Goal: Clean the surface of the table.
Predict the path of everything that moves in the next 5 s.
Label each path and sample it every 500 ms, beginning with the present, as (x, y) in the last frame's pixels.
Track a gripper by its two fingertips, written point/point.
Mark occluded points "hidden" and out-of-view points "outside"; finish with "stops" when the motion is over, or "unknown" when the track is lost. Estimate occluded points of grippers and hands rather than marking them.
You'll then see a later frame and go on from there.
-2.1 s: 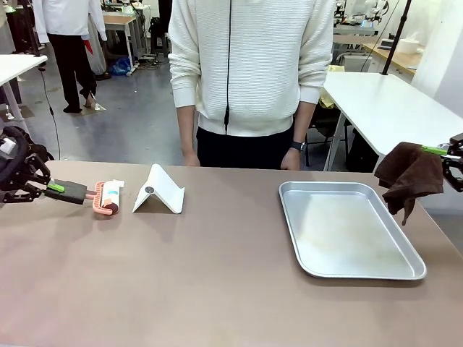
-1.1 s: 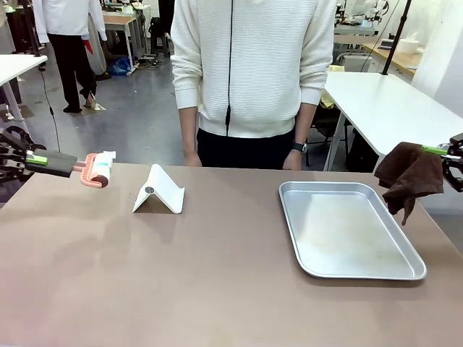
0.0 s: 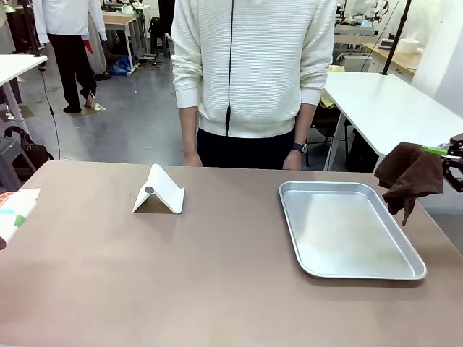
lint roller with black handle: (2, 216) (2, 217) (2, 218) (4, 212) (30, 176) (96, 160) (148, 161) (163, 176) (165, 176) (163, 179) (161, 181)
brown cloth: (409, 177) (409, 177) (409, 177) (409, 174) (370, 157) (299, 166) (256, 196) (252, 207) (251, 207) (248, 211) (245, 216)
robot's left gripper: outside outside outside outside outside (60, 142)/(56, 150) (129, 145)/(123, 151) (148, 158)/(141, 163) (149, 158)/(143, 163) (149, 162)/(143, 166) (150, 164)/(143, 167)
robot's right gripper: (422, 153)/(424, 150) (422, 153)/(424, 150) (422, 153)/(424, 150) (422, 153)/(423, 150) (393, 130)/(394, 127) (302, 134)/(302, 131) (257, 174)/(256, 172) (252, 185)/(252, 183) (252, 186)/(251, 184) (248, 188)/(248, 186) (246, 202)/(245, 200)

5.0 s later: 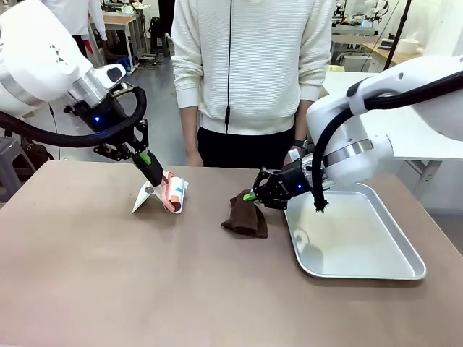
robot's left gripper: (150, 164)/(143, 167) (153, 167)/(146, 170) (154, 162)/(148, 165) (156, 163)/(149, 166) (155, 165)/(148, 168) (155, 165)/(148, 168) (154, 167)/(148, 169) (153, 167)/(147, 170) (160, 162)/(135, 173) (158, 159)/(131, 172) (159, 155)/(129, 170)
robot's right gripper: (246, 202)/(245, 200) (247, 207)/(246, 205) (245, 211)/(244, 210) (245, 211)/(244, 209) (245, 211)/(243, 210) (244, 212)/(243, 210) (244, 212)/(243, 210) (244, 213)/(242, 211) (248, 218)/(240, 206) (255, 223)/(239, 200) (257, 223)/(240, 199)

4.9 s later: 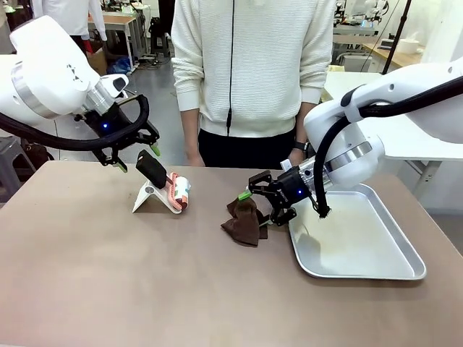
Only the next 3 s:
robot's left gripper: (159, 156)/(129, 170) (153, 155)/(124, 173) (102, 153)/(87, 181) (8, 154)/(26, 190) (4, 199)/(16, 228) stops
robot's right gripper: (257, 223)/(240, 199) (261, 216)/(246, 190) (292, 201)/(287, 168) (339, 194)/(349, 158) (388, 199)/(406, 166) stops

